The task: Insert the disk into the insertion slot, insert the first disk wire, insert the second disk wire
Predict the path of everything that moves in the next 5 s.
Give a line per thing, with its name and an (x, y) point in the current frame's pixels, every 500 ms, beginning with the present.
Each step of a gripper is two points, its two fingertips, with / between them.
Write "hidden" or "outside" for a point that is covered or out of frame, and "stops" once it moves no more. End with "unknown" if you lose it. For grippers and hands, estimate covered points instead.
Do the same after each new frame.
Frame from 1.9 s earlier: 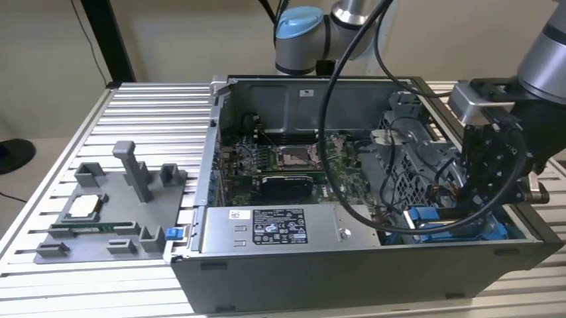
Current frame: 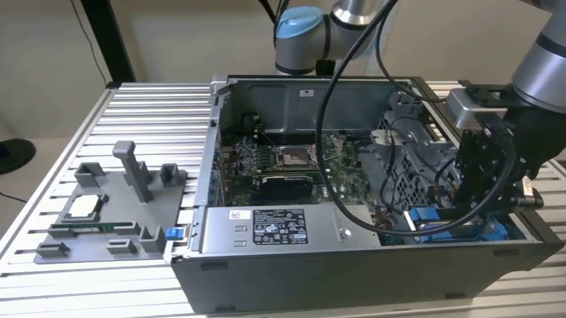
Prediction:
gripper: (462, 208)/(462, 208) (462, 207)/(462, 207) (463, 206)/(463, 206) (455, 177)/(483, 226) (457, 174)/(485, 223) (460, 169)/(489, 218) (463, 162)/(494, 212) (467, 156)/(500, 206) (470, 154)/(503, 203) (476, 150)/(509, 197) (475, 147)/(508, 191)

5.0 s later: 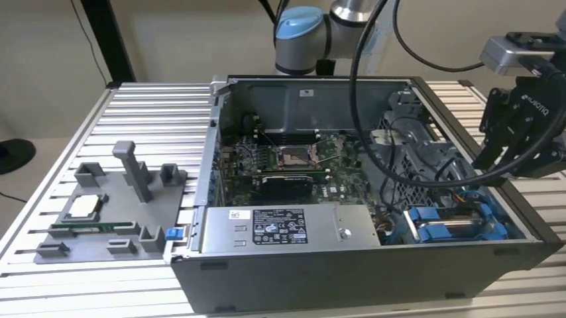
gripper: (475, 147)/(508, 191) (471, 147)/(503, 191) (468, 150)/(499, 194) (469, 151)/(499, 195) (469, 152)/(500, 196) (469, 153)/(501, 197) (472, 163)/(493, 192) (478, 180)/(478, 180) stops

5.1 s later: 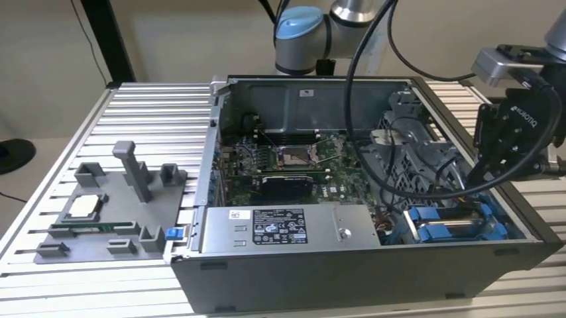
black SATA data cable: (444, 166) (442, 166) (439, 166) (437, 168) (436, 170) (436, 171) (436, 172) stops
gripper: (475, 183)/(475, 183) (470, 185)/(470, 185) (463, 188)/(463, 188) (458, 191)/(458, 191) (461, 191)/(461, 191) (460, 193)/(460, 193) stops

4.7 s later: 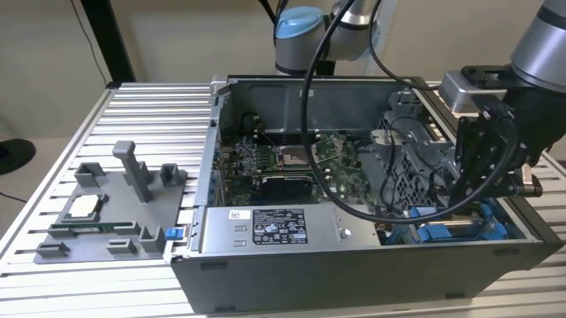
gripper: (460, 197)/(460, 197) (460, 197)/(460, 197) (460, 198)/(460, 198) (460, 198)/(460, 198) (460, 198)/(460, 198) (459, 199)/(459, 199) (459, 200)/(459, 200) (458, 201)/(458, 201) (457, 202)/(457, 202) (457, 203)/(457, 203) (446, 174)/(479, 223)

